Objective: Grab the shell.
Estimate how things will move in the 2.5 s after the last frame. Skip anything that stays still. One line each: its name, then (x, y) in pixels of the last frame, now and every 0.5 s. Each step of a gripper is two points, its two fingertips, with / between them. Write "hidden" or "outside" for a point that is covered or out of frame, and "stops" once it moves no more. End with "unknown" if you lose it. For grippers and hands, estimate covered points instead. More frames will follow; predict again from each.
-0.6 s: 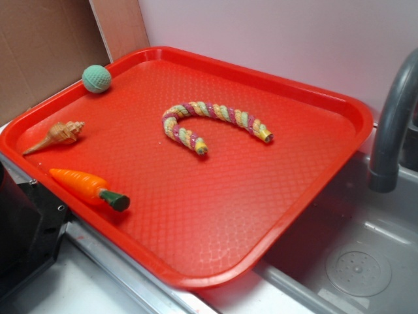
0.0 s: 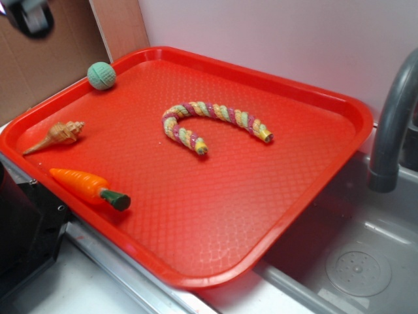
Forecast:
tan spiral seashell: (59, 135) (59, 135) (59, 135) (58, 130) (52, 103) (66, 30)
robot's right gripper: (3, 4)/(31, 17) (47, 65)/(61, 86) (57, 103)/(66, 128) (64, 125)/(71, 149) (58, 94)/(71, 115) (69, 11)/(97, 27)

